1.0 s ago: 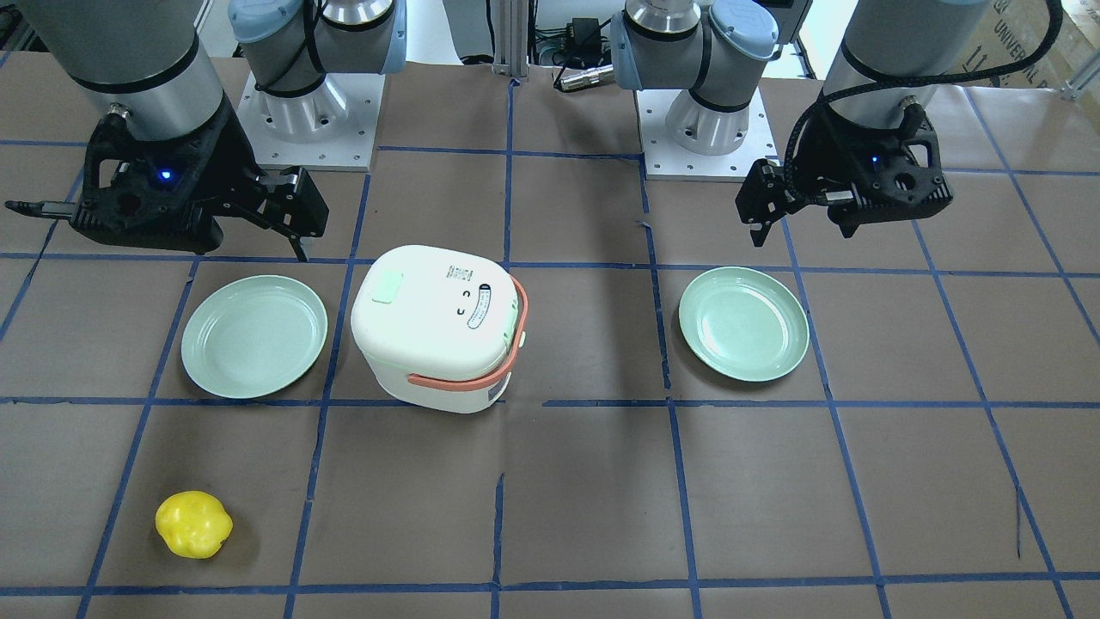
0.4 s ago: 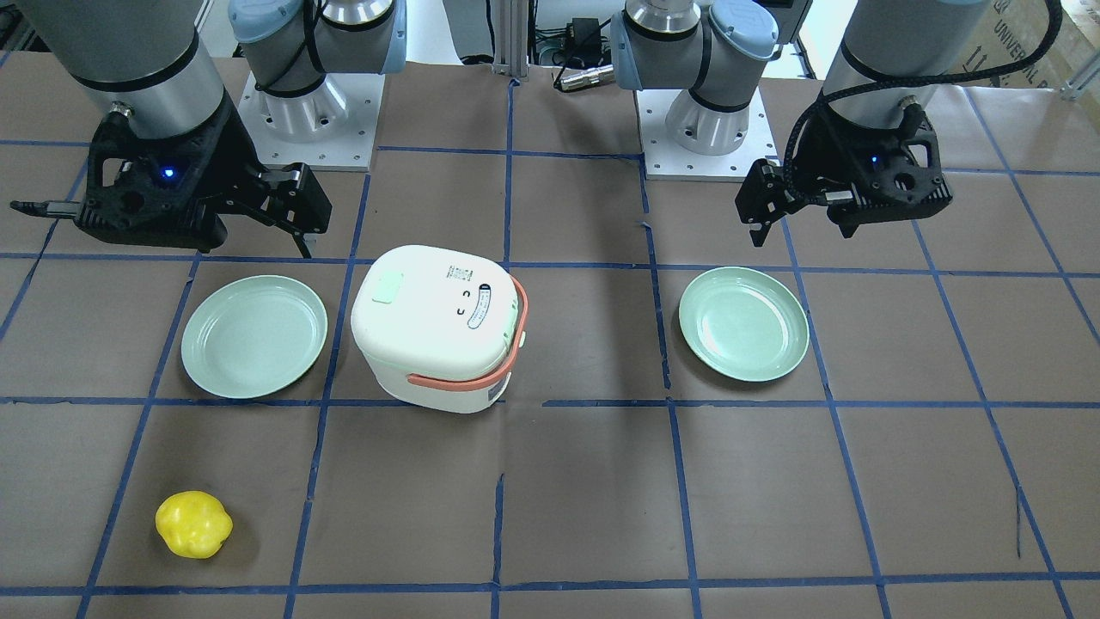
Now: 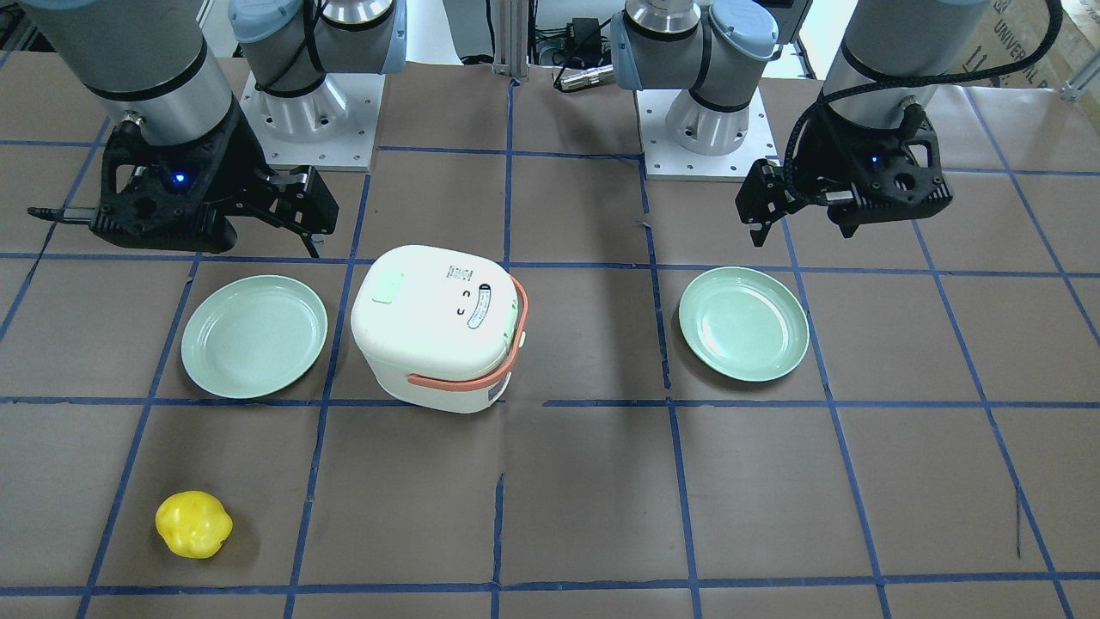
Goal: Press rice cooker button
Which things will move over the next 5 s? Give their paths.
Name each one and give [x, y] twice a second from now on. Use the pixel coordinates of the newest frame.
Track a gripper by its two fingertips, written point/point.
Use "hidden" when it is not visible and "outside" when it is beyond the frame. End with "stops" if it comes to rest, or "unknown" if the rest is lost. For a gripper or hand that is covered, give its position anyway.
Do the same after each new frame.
robot's right gripper: [314, 250]/[223, 245] [313, 259]/[235, 255] [318, 259]/[301, 259] [368, 255]/[367, 255] [395, 269]/[395, 269] [391, 274]/[391, 274] [392, 279]/[391, 279] [392, 280]/[392, 280] [393, 281]/[393, 281] [393, 284]/[392, 284] [390, 276]/[385, 275]

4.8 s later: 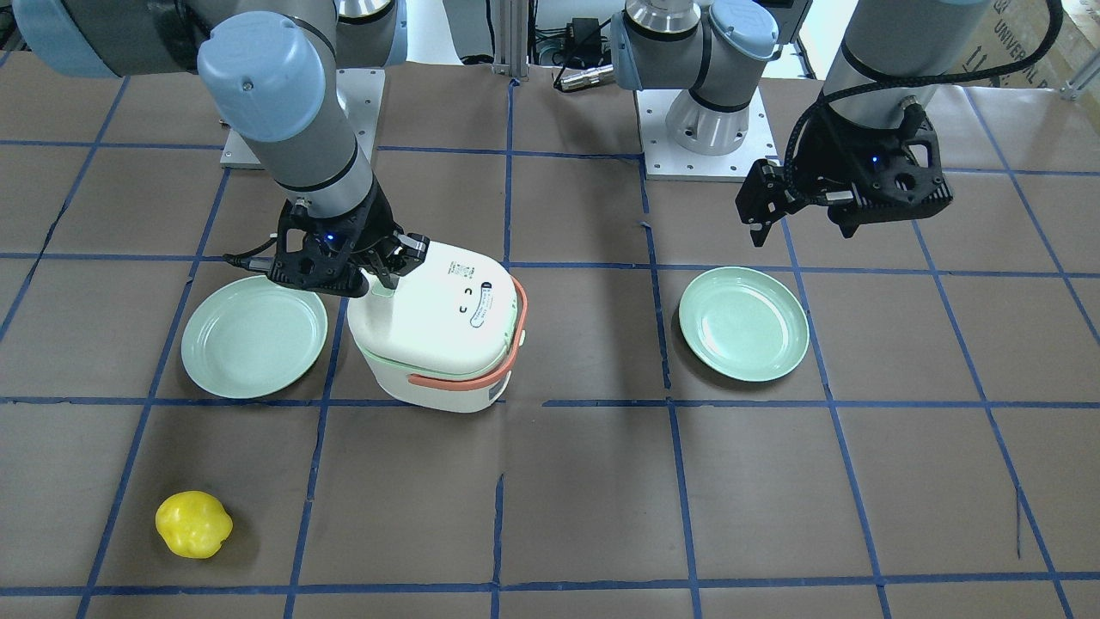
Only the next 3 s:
white rice cooker lid: [435, 304] [456, 294] [478, 283] [493, 275] stops
robot's right gripper: [392, 281]/[392, 281] [380, 271]/[367, 270] [316, 257]/[272, 255] [302, 249]/[228, 251] [311, 248]/[218, 251] stops

